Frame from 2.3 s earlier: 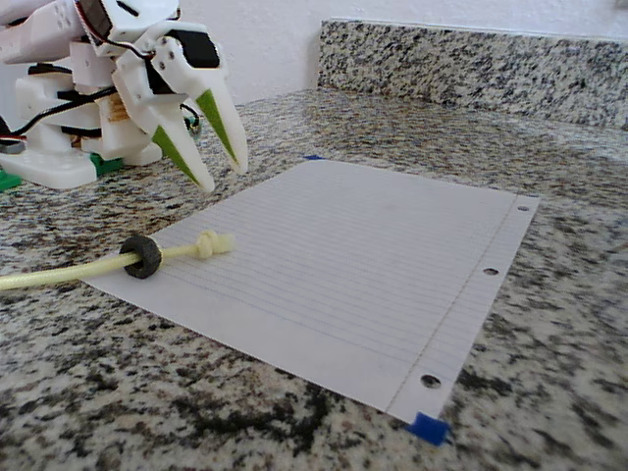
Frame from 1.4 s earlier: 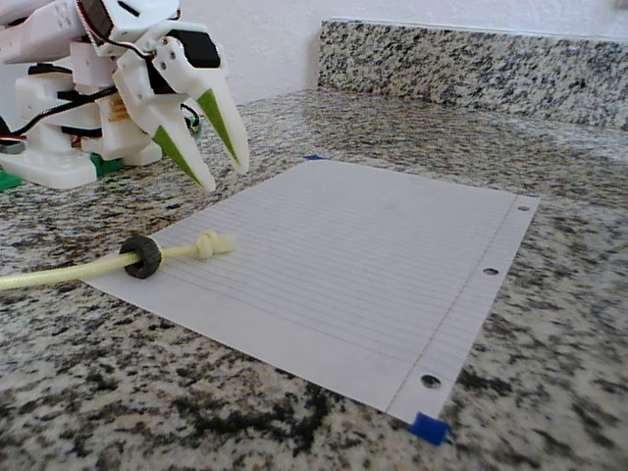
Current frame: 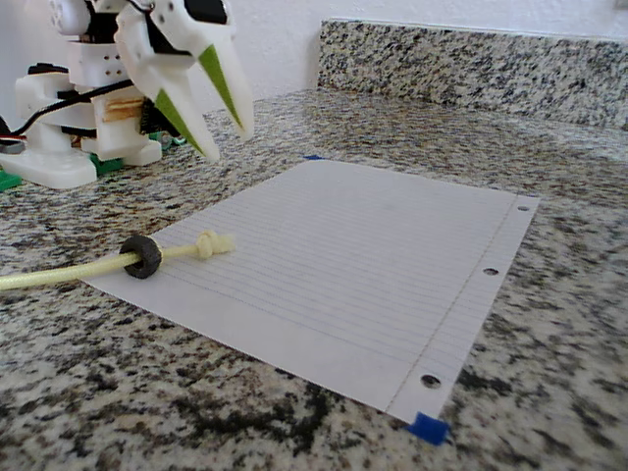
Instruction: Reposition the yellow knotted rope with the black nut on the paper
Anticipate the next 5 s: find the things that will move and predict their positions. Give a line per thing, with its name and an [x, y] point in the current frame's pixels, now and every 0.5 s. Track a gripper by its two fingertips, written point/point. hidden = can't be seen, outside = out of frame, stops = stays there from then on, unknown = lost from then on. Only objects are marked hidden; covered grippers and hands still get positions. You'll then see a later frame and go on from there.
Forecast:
yellow knotted rope with black nut: [116, 262] [116, 262] [116, 262] [115, 261] [110, 256] [106, 251] [135, 221] [154, 181] [121, 154] [119, 149] [165, 178]
white gripper with green tape: [215, 162]/[249, 139] [191, 178]/[226, 170] [191, 209]/[225, 212] [195, 234]/[228, 247] [196, 228]/[226, 239] [196, 222]/[225, 231] [227, 129]/[256, 127] [257, 37]/[289, 27] outside outside outside

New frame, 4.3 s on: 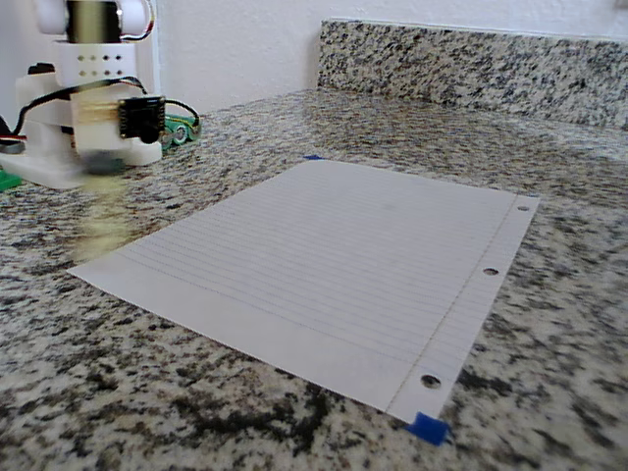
yellow knotted rope with black nut: [101, 137] [147, 166] [193, 195] [214, 208] [230, 217] [245, 226] stops
white gripper with green tape: outside outside [289, 71]/[314, 57] [282, 91]/[311, 71] [275, 115]/[308, 88] [267, 140]/[305, 105] [230, 169]/[259, 147] [194, 197]/[213, 188] [164, 224]/[175, 227] [158, 246]/[168, 250] [158, 252]/[168, 258]

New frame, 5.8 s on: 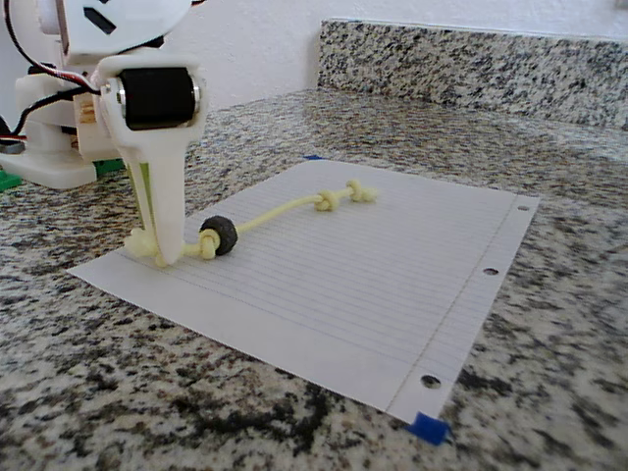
yellow knotted rope with black nut: [245, 227] [238, 223] [231, 219] [207, 177] [178, 126] [214, 134] [266, 157] [290, 179] [201, 199] [183, 215] [261, 221]
white gripper with green tape: [160, 254]/[172, 264] [150, 234]/[161, 242] [139, 214]/[151, 220] outside outside outside outside [232, 56]/[262, 52] [147, 63]/[171, 66] [139, 86]/[161, 86] [231, 127]/[257, 111]

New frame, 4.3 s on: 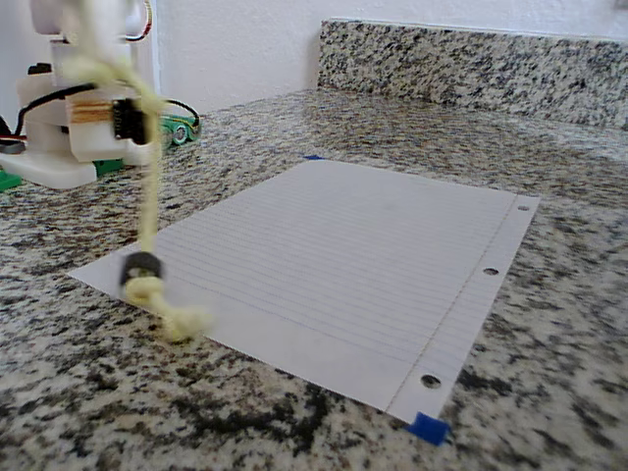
yellow knotted rope with black nut: [147, 211] [237, 220] [280, 218] [311, 213] [326, 212] [329, 213] stops
white gripper with green tape: [96, 67]/[116, 75] [204, 116]/[229, 104] [249, 131]/[273, 115] [277, 138]/[300, 122] [278, 143]/[302, 124] [262, 149]/[289, 122] [245, 154]/[276, 120] [230, 166]/[263, 136] [217, 180]/[250, 156] [203, 193]/[237, 177] [203, 193]/[237, 177]

